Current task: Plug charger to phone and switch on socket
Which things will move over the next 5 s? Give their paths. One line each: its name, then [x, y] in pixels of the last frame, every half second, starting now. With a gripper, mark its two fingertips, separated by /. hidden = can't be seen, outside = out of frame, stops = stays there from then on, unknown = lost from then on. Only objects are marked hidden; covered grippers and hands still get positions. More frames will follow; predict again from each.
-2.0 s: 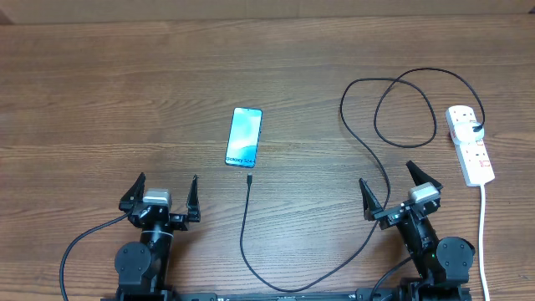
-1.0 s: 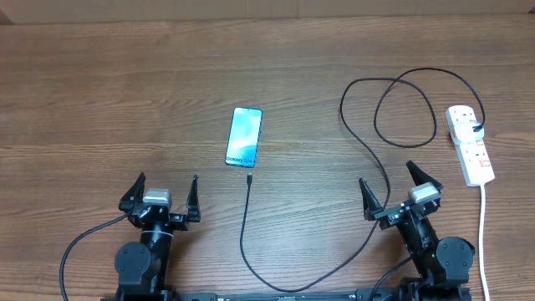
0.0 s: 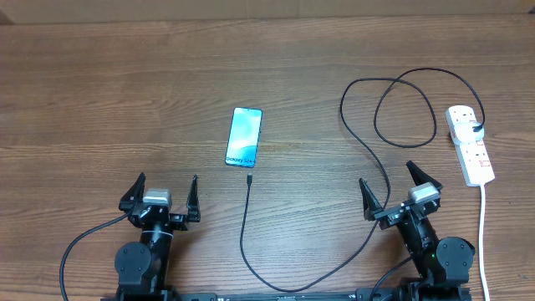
robot's left gripper: [146, 176]/[191, 178] [146, 176]/[191, 178] [146, 176]/[191, 178] [146, 176]/[191, 178] [146, 176]/[191, 178] [146, 176]/[191, 178] [145, 176]/[191, 178] [139, 172]/[189, 178] [123, 173]/[180, 185] [142, 124]/[194, 132] [184, 115]/[226, 114]

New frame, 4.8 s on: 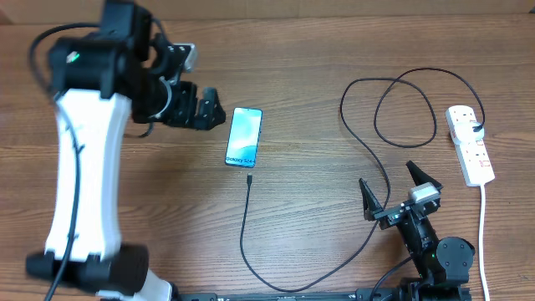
robot's left gripper: [175, 115]/[219, 117] [209, 119]/[212, 119] [225, 125]/[226, 125] [223, 129]/[260, 130] [223, 136]/[258, 139] [227, 138]/[256, 140] [226, 139]/[257, 140] [224, 127]/[261, 128] [231, 131]/[267, 134] [228, 136]/[263, 140] [229, 138]/[263, 141]

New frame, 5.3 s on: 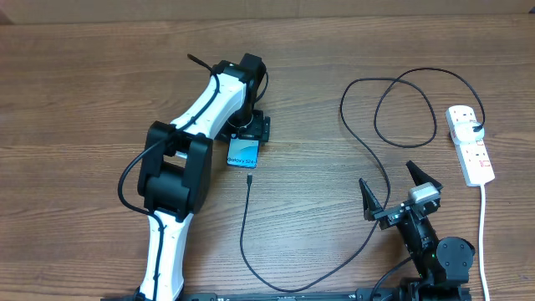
robot's left gripper: [226, 142]/[260, 143] [230, 138]/[255, 138] [228, 140]/[258, 140] [229, 141]/[255, 141] [231, 141]/[254, 141] [233, 141]/[256, 141] [237, 142]/[260, 141] [238, 142]/[261, 141] stops
robot's right gripper: [364, 179]/[407, 163] [364, 179]/[407, 163] [364, 179]/[407, 163] [364, 179]/[407, 163] [364, 179]/[407, 163] [364, 179]/[407, 163] [364, 179]/[407, 163] [361, 182]/[402, 161] [374, 146]/[414, 136] [350, 114]/[374, 117] [294, 131]/[314, 133]

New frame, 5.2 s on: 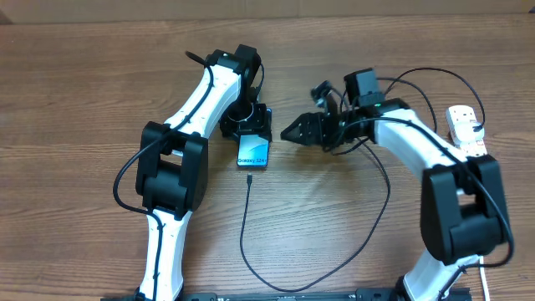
Galaxy smartphone with blue screen: [254, 137] [256, 135] [257, 134] [258, 132] [255, 137] [254, 141] [274, 144] [300, 148] [326, 152] [332, 155] [331, 155]
robot's left gripper: [244, 141]/[266, 139] [246, 141]/[269, 140] [249, 140]/[270, 137] [248, 137]/[270, 135] [251, 136]/[272, 134] [242, 138]/[274, 134] [235, 128]/[261, 117] [224, 129]/[251, 116] [224, 130]/[253, 120] stops
robot's right gripper: [283, 138]/[301, 139] [260, 151]/[276, 151] [259, 148]/[269, 151] [258, 147]/[265, 149] [261, 148]/[262, 148] [260, 150]/[260, 150] [283, 149]/[283, 149] [325, 153]/[325, 153] [334, 166]/[334, 166] [334, 168]/[337, 168] [326, 162]/[342, 161]

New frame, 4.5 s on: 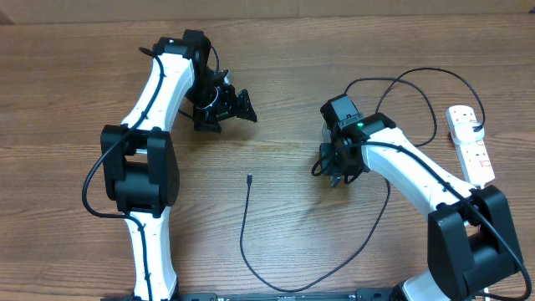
Galaxy smartphone with blue screen: [332, 155] [331, 155] [318, 152] [318, 152] [318, 152] [318, 152] [318, 152] [313, 152] [311, 151] [310, 151] [293, 149]
robot's left gripper: [223, 131]/[253, 120] [222, 131]/[253, 120] [222, 131]/[253, 120] [252, 128]/[252, 128] [290, 128]/[290, 128] [288, 127]/[289, 127] [289, 136]/[290, 136] [272, 137]/[274, 137] [265, 134]/[267, 134] [264, 132]/[266, 132] [255, 132]/[257, 132]
robot's right gripper: [334, 168]/[337, 168] [326, 162]/[342, 161] [324, 153]/[342, 151] [335, 140]/[356, 146] [339, 148]/[343, 150] [339, 153]/[342, 155] [335, 152]/[337, 153] [318, 152]/[322, 153] [332, 147]/[336, 149] [329, 150]/[331, 152] [300, 153]/[303, 154]

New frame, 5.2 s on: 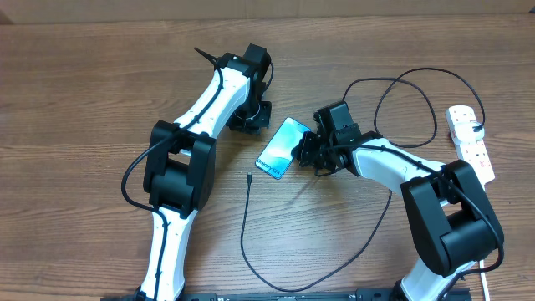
robot's left gripper: [254, 133]/[256, 133] [256, 123]/[272, 126] [270, 124]/[301, 142] [270, 128]/[302, 143] [271, 132]/[300, 146] [268, 135]/[294, 144] [263, 137]/[291, 147] [262, 138]/[291, 153] [266, 140]/[292, 152] [268, 141]/[289, 150] [270, 134]/[292, 138]
robot's right gripper: [295, 153]/[298, 154] [308, 145]/[320, 152] [329, 137]/[351, 157] [331, 138]/[354, 157] [331, 138]/[354, 157] [331, 138]/[354, 157] [331, 137]/[354, 157] [331, 137]/[354, 157] [331, 137]/[354, 157] [331, 137]/[354, 157] [325, 141]/[345, 158]

